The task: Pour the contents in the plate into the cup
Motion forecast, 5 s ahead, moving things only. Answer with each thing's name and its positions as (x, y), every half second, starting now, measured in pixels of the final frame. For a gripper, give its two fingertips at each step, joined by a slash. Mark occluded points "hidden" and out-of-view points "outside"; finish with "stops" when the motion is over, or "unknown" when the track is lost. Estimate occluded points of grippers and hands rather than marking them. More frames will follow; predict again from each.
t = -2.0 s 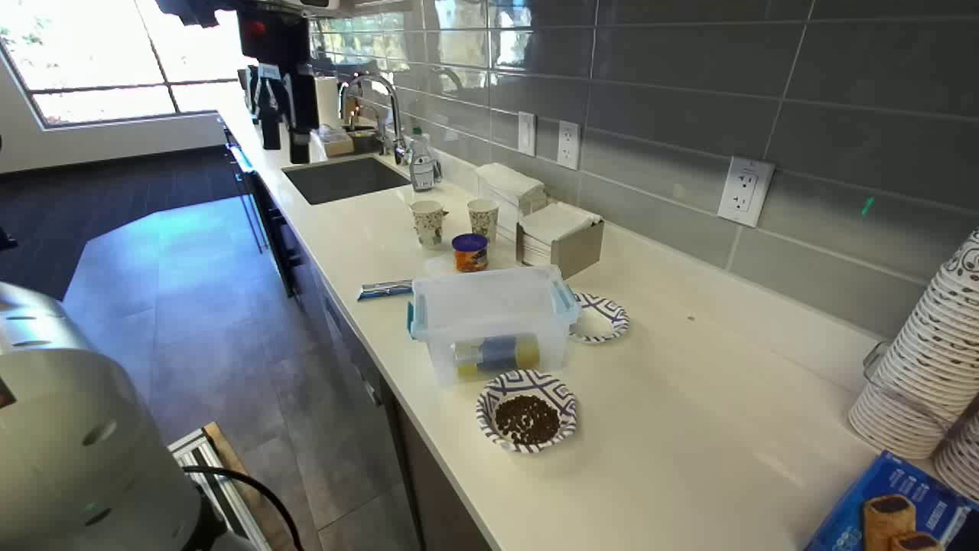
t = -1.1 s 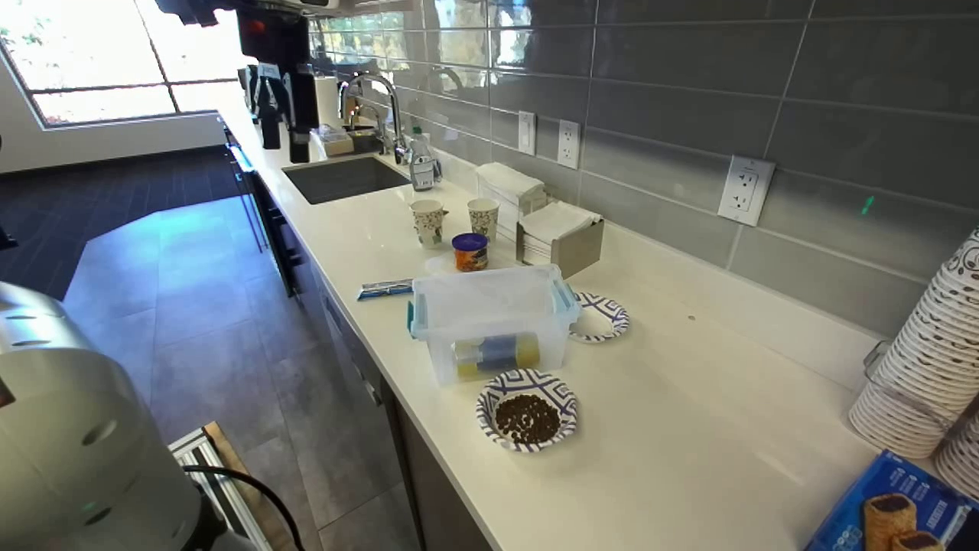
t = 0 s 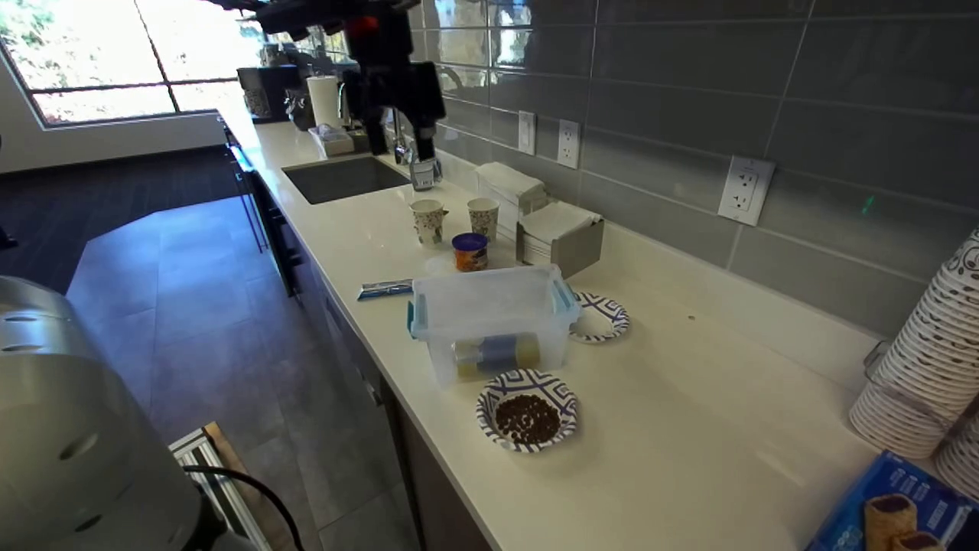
gripper: (429, 160)/(385, 156) (516, 246)/(452, 228) (573, 308)/(507, 288) (573, 305)/(507, 286) (573, 319)/(512, 298) (600, 361)/(540, 341) (610, 372)/(551, 354) (610, 388)/(550, 375) (595, 410)/(538, 400) (581, 412)/(534, 406) (576, 414)/(548, 411)

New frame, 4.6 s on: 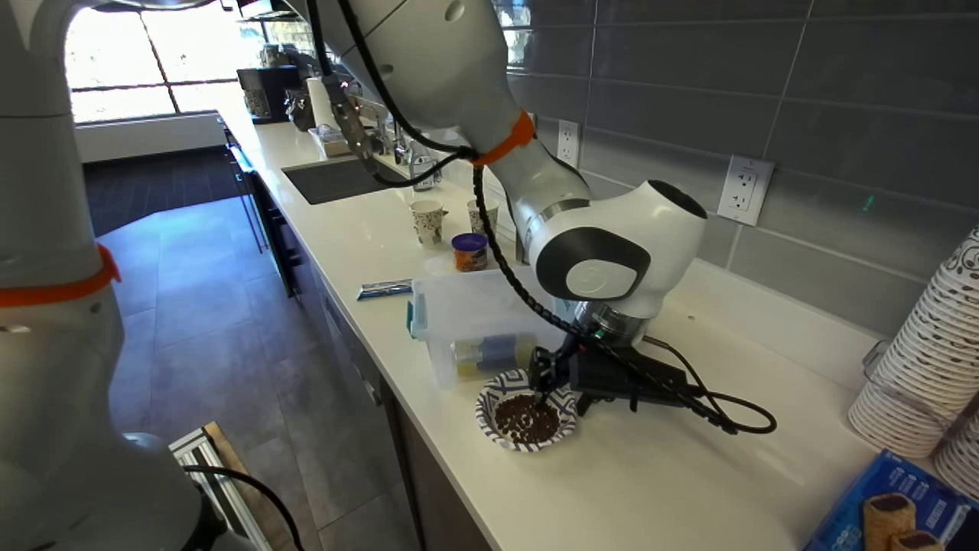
patterned paper bowl: (526, 410) (528, 412) (530, 414) (530, 414) (525, 404) (509, 368) (453, 307) (410, 258) (418, 228) (413, 225) (406, 222)
brown coffee beans: (526, 419) (528, 421) (530, 423) (530, 423) (525, 413) (510, 377) (453, 313) (412, 263) (421, 233) (417, 230) (410, 226)
gripper: (578, 412)/(538, 406) (575, 416)/(549, 413) (569, 424)/(560, 422) (566, 419)/(564, 419) (564, 416)/(562, 415) (556, 390)/(553, 389) (496, 330)/(493, 328) (443, 274)/(441, 272) (447, 243)/(445, 242) (429, 248)/(428, 247) (431, 247)/(430, 246)

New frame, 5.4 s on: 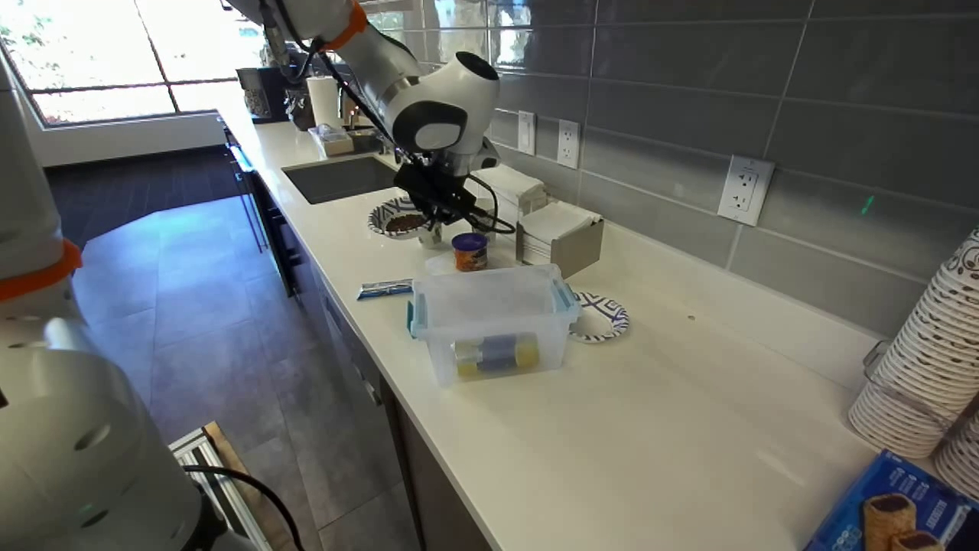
patterned paper bowl: (401, 219) (389, 197) (394, 184) (404, 174) (416, 170) (419, 170) (423, 170) (416, 169) (416, 170) stops
brown coffee beans: (405, 223) (394, 202) (397, 189) (407, 179) (418, 176) (421, 176) stops
gripper: (431, 230)/(429, 229) (420, 207)/(418, 207) (419, 194)/(418, 193) (431, 180)/(430, 179) (443, 173)/(442, 172) (444, 172)/(443, 172) (453, 171)/(451, 171) (446, 170)/(444, 170) (436, 172)/(434, 171) (444, 172)/(443, 172) (451, 171)/(450, 171)

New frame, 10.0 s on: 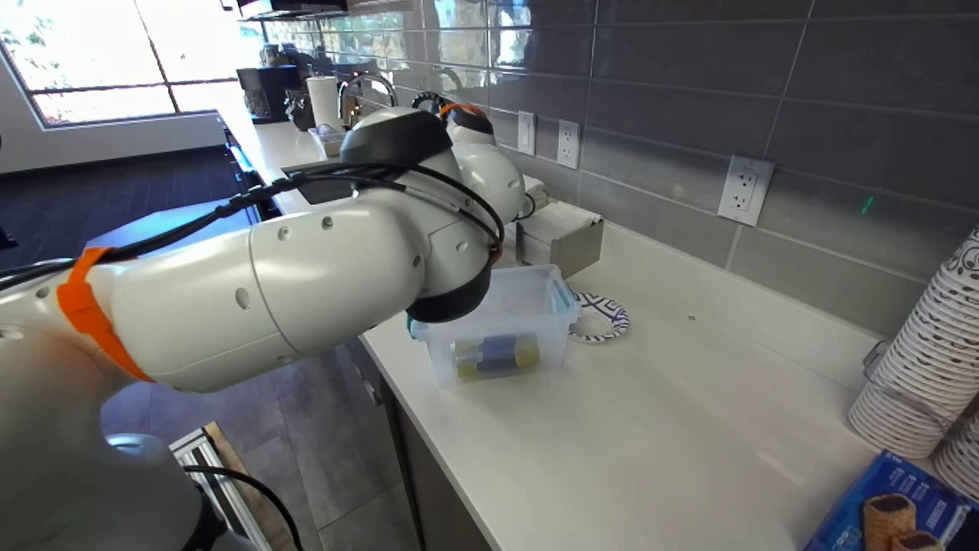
patterned paper bowl: hidden hidden hidden hidden hidden hidden hidden (523, 210) (496, 210) (524, 225) (569, 231)
gripper: (444, 163)/(443, 164) (445, 163)/(443, 163) (452, 152)/(451, 153) (453, 153)/(451, 153) (457, 134)/(456, 135) (487, 135)/(486, 136) (522, 159)/(521, 159) (549, 189)/(547, 190) (527, 190)/(525, 190) (550, 204)/(548, 205) (617, 216)/(615, 217)

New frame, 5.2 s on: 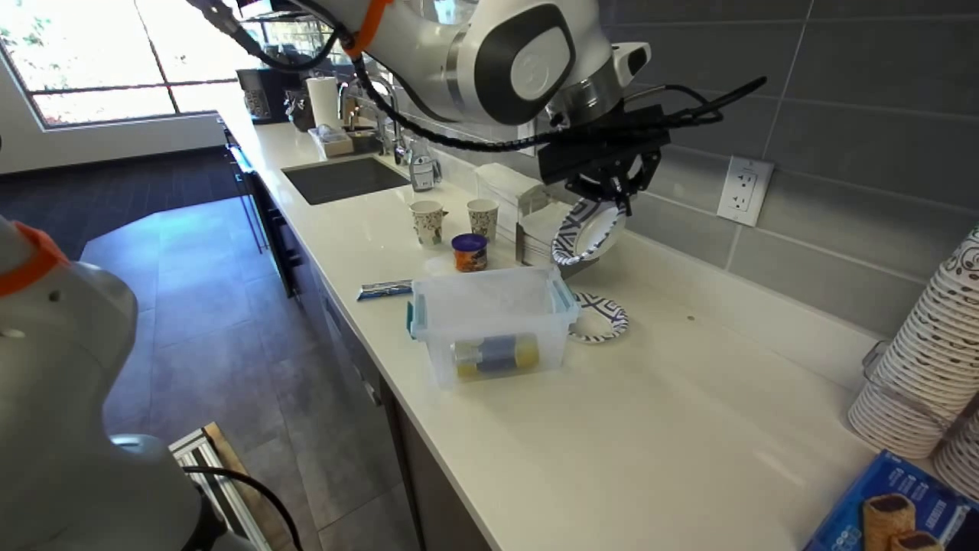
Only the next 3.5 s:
patterned paper bowl: (587, 233) (601, 276) (606, 312) (606, 337) (594, 365) (581, 390) (578, 406) (578, 406)
gripper: (630, 213)/(627, 214) (645, 263)/(643, 263) (659, 321)/(656, 321) (652, 356)/(649, 355) (638, 392)/(635, 390) (613, 417)/(610, 415) (677, 427)/(639, 407) (819, 389)/(719, 376)

